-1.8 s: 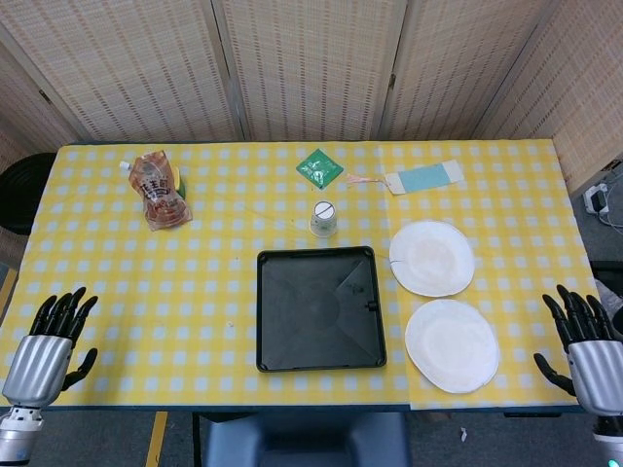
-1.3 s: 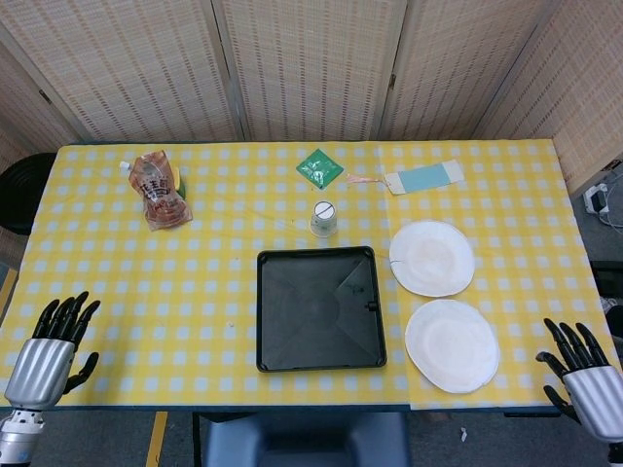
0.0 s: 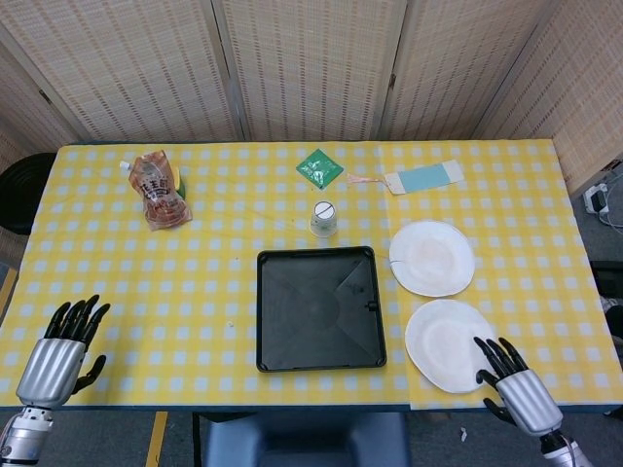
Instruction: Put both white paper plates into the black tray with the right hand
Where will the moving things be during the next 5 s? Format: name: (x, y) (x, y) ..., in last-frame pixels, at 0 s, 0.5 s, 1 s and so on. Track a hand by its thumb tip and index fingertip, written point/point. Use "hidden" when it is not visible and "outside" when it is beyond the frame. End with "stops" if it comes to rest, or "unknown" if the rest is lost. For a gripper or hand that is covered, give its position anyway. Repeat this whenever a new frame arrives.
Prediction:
white paper plate: (452, 346) (452, 346) (451, 345) (452, 339) (449, 320) (398, 303) (342, 298) (325, 300) (324, 306) (325, 313) (325, 313)
left robot hand: (104, 356)/(109, 305) (101, 356)/(106, 304) (98, 355)/(102, 303) (97, 355)/(101, 303) (97, 355)/(101, 303) (90, 353)/(92, 300) (77, 350)/(76, 296) (70, 349)/(66, 294) stops
right robot hand: (485, 399)/(478, 381) (472, 395)/(466, 378) (466, 390)/(463, 379) (476, 378)/(474, 370) (481, 357)/(480, 348) (429, 335)/(428, 328) (369, 320)/(366, 316) (350, 315)/(337, 306) (349, 315)/(318, 294) (350, 321)/(317, 303) (381, 320)/(351, 287)

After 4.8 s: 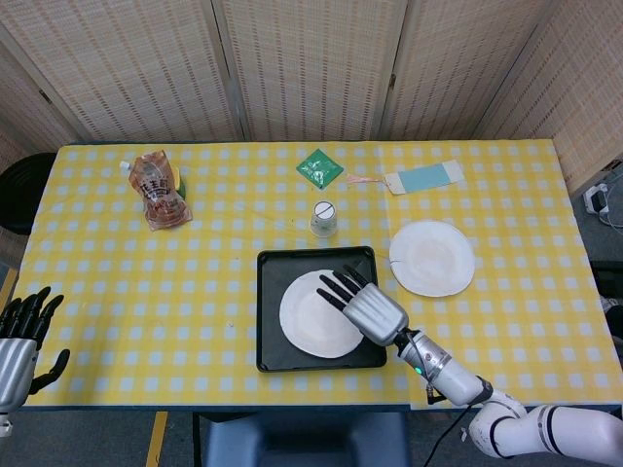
cracked white paper plate: (432, 258) (432, 258) (432, 258) (432, 258) (432, 258) (432, 258) (428, 255) (427, 253) (424, 250) (412, 252) (361, 271)
left robot hand: (66, 350)/(62, 296) (70, 349)/(66, 296) (72, 347)/(70, 295) (79, 346)/(80, 294) (80, 344)/(81, 293) (80, 343)/(81, 292) (70, 342)/(68, 290) (72, 342)/(70, 291) (73, 343)/(70, 290) (74, 343)/(72, 291) (69, 343)/(65, 291)
right robot hand: (354, 321)/(317, 290) (422, 317)/(402, 283) (453, 320)/(445, 293) (461, 308)/(455, 286) (458, 302)/(453, 285) (451, 298)/(449, 287) (443, 294)/(441, 286) (440, 291)/(439, 285) (439, 283)/(439, 279) (435, 276)/(435, 271) (392, 295)/(391, 290)

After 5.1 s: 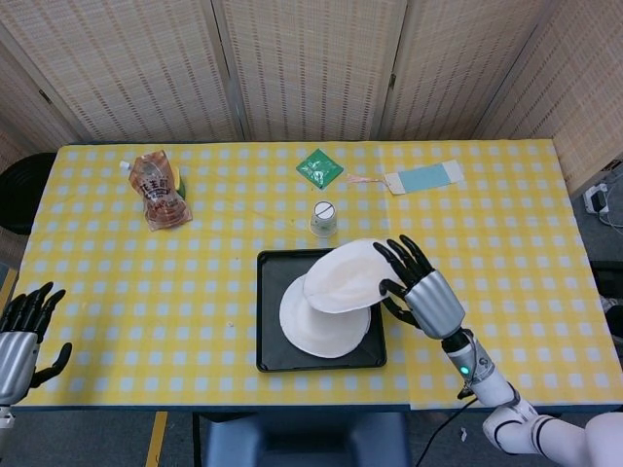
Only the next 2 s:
cracked white paper plate: (351, 275) (329, 295) (326, 302) (329, 304) (331, 304)
right robot hand: (384, 299)/(383, 294) (359, 317)/(357, 312) (358, 324)/(347, 309) (375, 324)/(352, 290) (402, 326)/(380, 279)

